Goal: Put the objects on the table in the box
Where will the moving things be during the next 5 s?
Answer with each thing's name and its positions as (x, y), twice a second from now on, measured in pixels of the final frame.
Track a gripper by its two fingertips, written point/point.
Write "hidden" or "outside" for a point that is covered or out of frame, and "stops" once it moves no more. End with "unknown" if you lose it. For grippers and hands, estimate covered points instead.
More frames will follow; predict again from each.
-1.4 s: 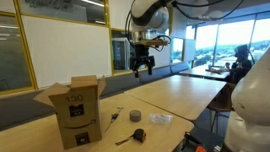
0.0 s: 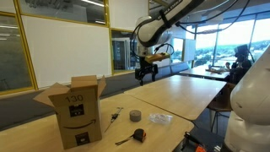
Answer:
clear plastic bag: (161, 119) (161, 119) (161, 119) (161, 119) (161, 119) (161, 119) (160, 119) (158, 115) (156, 109) (141, 95) (126, 81)
gripper: (153, 81)/(142, 85) (156, 91)/(146, 95) (158, 101)/(149, 104) (160, 106)/(153, 110) (163, 110)/(157, 113) (163, 114)/(157, 117) (161, 117)/(157, 119) (159, 117)/(158, 118) (156, 108)/(155, 108) (143, 87)/(142, 87) (128, 71)/(127, 71)

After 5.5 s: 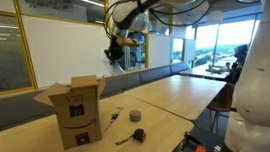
clear plastic bag: (113, 68) (97, 67) (92, 76) (89, 84) hidden hidden hidden hidden hidden hidden hidden
gripper: (113, 65)/(112, 66) (94, 64)/(93, 64) (86, 74)/(85, 74) (91, 83)/(88, 84) (98, 82)/(88, 84) (102, 74)/(90, 75) (116, 64)/(104, 64) (134, 73)/(123, 73) (138, 85)/(127, 86) (141, 96)/(130, 96) (144, 105)/(133, 105)

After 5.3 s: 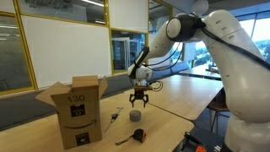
grey duct tape roll: (135, 116) (135, 116) (135, 116) (135, 116) (136, 116) (134, 110) (131, 100) (124, 80) (112, 74) (98, 69) (89, 73)
gripper: (144, 107)/(134, 107) (146, 110)/(135, 111) (147, 114)/(136, 115) (147, 117)/(138, 117) (143, 118)/(141, 118) (142, 117)/(141, 117) (137, 102)/(136, 102) (131, 83)/(129, 83) (122, 68)/(120, 68) (106, 66)/(104, 66) (96, 76)/(94, 75)

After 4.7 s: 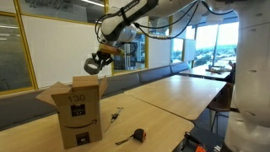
grey duct tape roll: (92, 66) (86, 77) hidden hidden hidden hidden hidden hidden hidden hidden hidden
gripper: (101, 69)/(99, 69) (95, 81)/(92, 81) (98, 85)/(90, 84) (102, 81)/(90, 79) (118, 72)/(105, 71) (136, 80)/(124, 81) (142, 95)/(131, 99) (144, 109)/(135, 116) (142, 120)/(133, 126) (143, 128)/(133, 135) (145, 129)/(136, 136)

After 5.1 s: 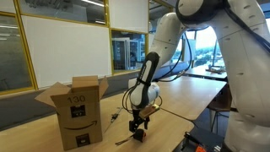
black and orange tape measure: (139, 135) (139, 135) (139, 135) (139, 135) (140, 135) (139, 131) (136, 118) (131, 95) (123, 78) (110, 68) (96, 68)
gripper: (145, 129)/(136, 136) (147, 130)/(137, 137) (147, 132)/(138, 139) (146, 130)/(136, 137) (145, 131)/(136, 137) (144, 131)/(136, 137) (141, 117)/(133, 120) (136, 95)/(127, 96) (129, 77)/(119, 78) (117, 67)/(106, 68) (102, 67)/(90, 68)

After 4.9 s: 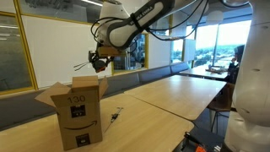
black and orange tape measure: (99, 66) (88, 75) hidden hidden hidden hidden hidden hidden hidden hidden hidden
gripper: (106, 66)/(94, 67) (94, 75)/(82, 76) (93, 85)/(82, 86) (100, 87)/(87, 89) (103, 80)/(90, 81) (115, 70)/(102, 69) (129, 72)/(116, 71) (131, 81)/(119, 80) (130, 91)/(118, 91) (123, 99)/(111, 99) (122, 107)/(111, 106)

